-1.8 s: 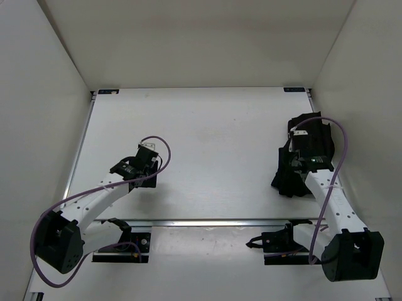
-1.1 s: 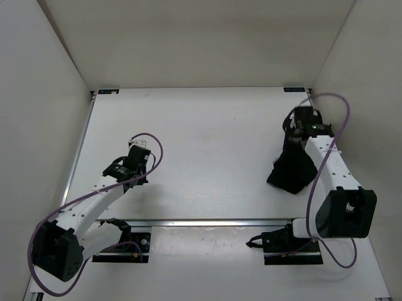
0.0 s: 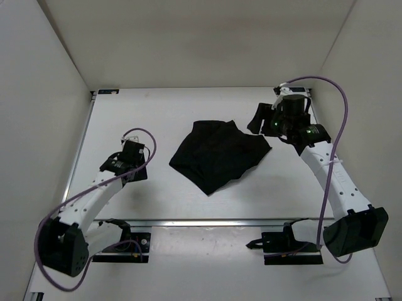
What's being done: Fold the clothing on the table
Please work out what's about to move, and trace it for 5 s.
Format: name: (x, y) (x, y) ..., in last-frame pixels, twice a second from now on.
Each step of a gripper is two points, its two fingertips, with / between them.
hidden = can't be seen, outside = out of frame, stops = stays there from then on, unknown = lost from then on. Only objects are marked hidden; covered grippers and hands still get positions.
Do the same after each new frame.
black pleated skirt: (217, 154) (217, 154) (217, 154) (216, 146) (214, 140) (232, 109) (220, 138) (210, 155) (205, 156) (206, 140) (215, 146)
robot's left gripper: (130, 177)/(143, 175) (164, 150)/(179, 150) (184, 158)/(187, 159) (186, 134)/(186, 134) (207, 106)/(207, 106) (243, 70)/(244, 70) (188, 151)/(188, 150) (173, 164)/(173, 164) (167, 177)/(168, 176) (166, 135)/(167, 134) (163, 112)/(163, 111)
robot's right gripper: (249, 127)/(260, 128) (229, 164)/(242, 166) (231, 164)/(243, 166) (230, 175)/(242, 179) (224, 172)/(231, 179) (217, 159)/(222, 169) (236, 167)/(240, 178) (236, 184)/(244, 193) (233, 191)/(239, 195) (248, 145)/(248, 145) (276, 116)/(276, 116)

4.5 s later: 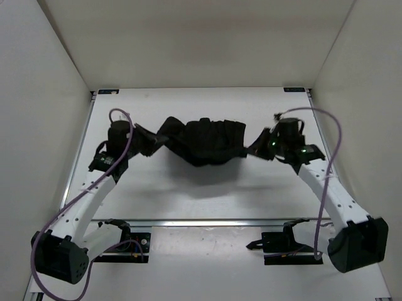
black pleated skirt: (206, 140) (215, 147) (215, 96) (207, 125) (208, 146) (209, 149) (209, 148) (210, 145) (214, 156) (219, 159) (222, 157)
robot's left gripper: (167, 139)/(167, 139) (162, 114)/(162, 114) (171, 73)/(171, 73) (174, 140)/(174, 139) (163, 185)/(174, 171) (161, 193)/(169, 186) (168, 182)/(168, 182) (164, 161)/(164, 161) (162, 191)/(162, 191) (173, 138)/(179, 131) (157, 151)/(165, 143)
robot's right gripper: (246, 152)/(246, 152) (277, 118)/(277, 118) (259, 76)/(259, 76) (253, 130)/(253, 130) (245, 166)/(256, 173) (251, 186)/(261, 191) (247, 184)/(247, 184) (252, 162)/(252, 162) (257, 194)/(257, 194) (264, 149)/(269, 155) (265, 161)/(276, 171)

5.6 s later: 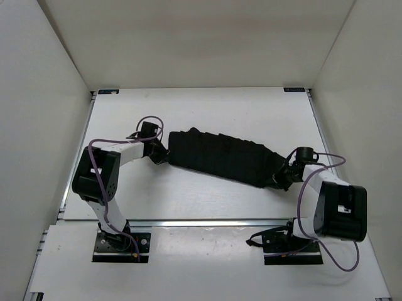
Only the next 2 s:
black pleated skirt: (225, 157) (214, 154) (204, 152) stops
robot's left gripper: (171, 159)/(171, 159) (181, 167)/(181, 167) (181, 167)/(181, 167) (177, 170)/(180, 167) (165, 174)/(174, 158)
robot's right gripper: (264, 183)/(264, 183) (244, 139)/(244, 139) (191, 156)/(191, 156) (180, 160)/(185, 160) (191, 148)/(207, 145)

